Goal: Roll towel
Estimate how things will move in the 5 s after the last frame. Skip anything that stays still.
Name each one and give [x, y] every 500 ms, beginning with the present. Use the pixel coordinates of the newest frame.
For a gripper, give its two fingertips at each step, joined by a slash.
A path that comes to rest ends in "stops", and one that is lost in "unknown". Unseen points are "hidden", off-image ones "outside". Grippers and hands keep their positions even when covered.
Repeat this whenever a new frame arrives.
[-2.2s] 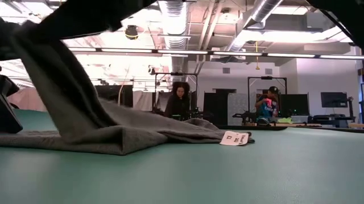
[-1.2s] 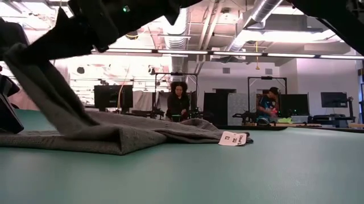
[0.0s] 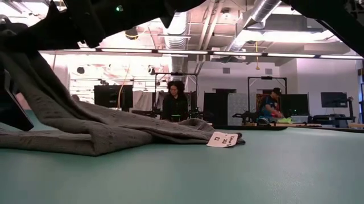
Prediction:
grey towel: [89, 121] [91, 125] [96, 133] [100, 135] [100, 135] [100, 135] [100, 135] [98, 136] [96, 136] stops
robot's left gripper: [35, 119]/[35, 119] [15, 123]/[15, 123] outside [48, 15]/[48, 15] [89, 1]/[89, 1] [125, 52]/[125, 52] [126, 92]/[126, 92] [121, 133]/[121, 133] [102, 132]/[102, 132] [92, 133]/[92, 133] [78, 146]/[78, 146]
robot's right gripper: [9, 36]/[9, 36] [7, 37]/[13, 39] [12, 36]/[20, 38] [164, 64]/[158, 72] [220, 72]/[211, 78] [247, 102]/[245, 107] [248, 100]/[247, 103] [242, 96]/[240, 100] [227, 104]/[230, 110] [220, 115]/[225, 122] [222, 135]/[209, 126]

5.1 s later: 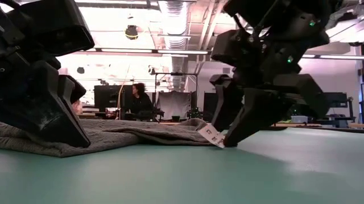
grey towel: [93, 136] [92, 136] [91, 135] [100, 126] [97, 119] [88, 125] [85, 128] [82, 132] [80, 135] stops
robot's left gripper: [76, 148]/[76, 148] [72, 151]/[72, 151] [70, 152]/[70, 152] [71, 151]/[71, 151] [71, 151]/[71, 151] [66, 153]/[66, 153] [61, 154]/[61, 154] [62, 154]/[62, 154] [91, 76]/[91, 76] outside [48, 44]/[48, 44]
robot's right gripper: [223, 143]/[209, 133] [228, 157]/[216, 146] [213, 146]/[212, 144] [170, 89]/[169, 88] [138, 70]/[138, 69] [114, 82]/[114, 82] [120, 87]/[121, 87] [118, 87]/[121, 84] [130, 19]/[132, 25] outside [55, 17]/[65, 25]

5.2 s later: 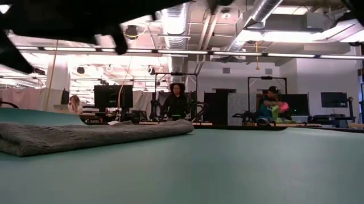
grey towel: [80, 135] [87, 137] [95, 139] [102, 141] stops
robot's left gripper: [34, 64]/[34, 64] [17, 77]/[17, 77] [4, 64]/[4, 64] outside outside outside outside outside outside outside outside
robot's right gripper: [9, 23]/[22, 30] [17, 118]/[29, 118] [107, 167]/[116, 163] [158, 65]/[163, 68] outside outside [254, 50]/[227, 49] [201, 83]/[170, 72] [204, 100]/[170, 88] [212, 127]/[177, 111] [204, 153]/[171, 133]

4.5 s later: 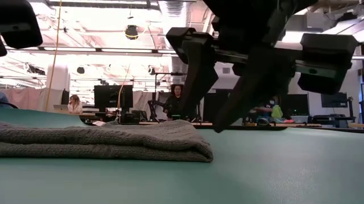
grey towel: [102, 141] [104, 142] [103, 141] [105, 141] [107, 141] [107, 141] [107, 139] [111, 133] [116, 127] [123, 122] [141, 119]
robot's left gripper: outside outside outside outside outside outside outside [7, 120]/[7, 120] [15, 72]/[15, 72] [15, 72]/[15, 72] [26, 94]/[26, 94]
robot's right gripper: [212, 127]/[177, 111] [204, 153]/[171, 133] [203, 156]/[171, 134] [196, 130]/[169, 111] [214, 132]/[180, 113] [219, 143]/[183, 125] [195, 153]/[168, 131] [197, 151]/[186, 141] [195, 121]/[194, 121] [235, 129]/[234, 130] [259, 109]/[259, 110]

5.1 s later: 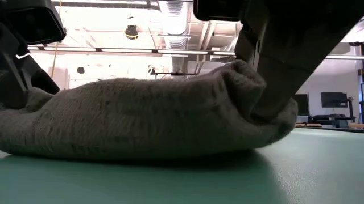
grey towel: [145, 119] [157, 124] [182, 123] [194, 123] [202, 136] [211, 141] [212, 138] [212, 138] [211, 138] [206, 138] [200, 139]
robot's left gripper: [32, 96]/[32, 96] [47, 85]/[47, 85] [64, 86]/[64, 86] [74, 95]/[74, 95] [82, 140]/[82, 140] [88, 144]/[88, 144] [85, 147]/[85, 147] [86, 147]/[86, 147] [86, 146]/[86, 146] [88, 142]/[88, 142] [84, 104]/[76, 96]
robot's right gripper: [259, 111]/[258, 112] [289, 147]/[288, 147] [305, 142]/[305, 144] [325, 139]/[325, 141] [332, 157]/[332, 158] [337, 159]/[348, 169] [310, 13]/[308, 36] [247, 45]/[247, 46] [273, 108]/[273, 109] [300, 162]/[300, 163] [308, 174]/[308, 174]

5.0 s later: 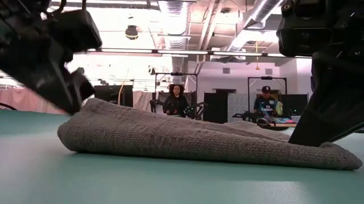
grey towel: [200, 139] [200, 139] [202, 140] [205, 142] [206, 144] [205, 144] [205, 143] [203, 144] [198, 145] [191, 145] [192, 141]
robot's left gripper: [84, 104]/[76, 96] [94, 38]/[93, 38] [109, 76]/[109, 76] [108, 130]/[108, 130] [100, 142]/[100, 142] [100, 142]/[100, 142] [103, 142]/[103, 142] [100, 146]/[100, 146] [95, 143]/[95, 143] [77, 124]/[77, 124] [87, 102]/[87, 102]
robot's right gripper: [308, 174]/[308, 174] [308, 176]/[309, 176] [314, 180]/[314, 180] [315, 181]/[315, 181] [306, 73]/[302, 82] [319, 53]/[260, 63] [350, 196]/[278, 153] outside/[313, 173] [317, 188]/[315, 186] [363, 147]/[358, 147] [359, 123]/[354, 125]

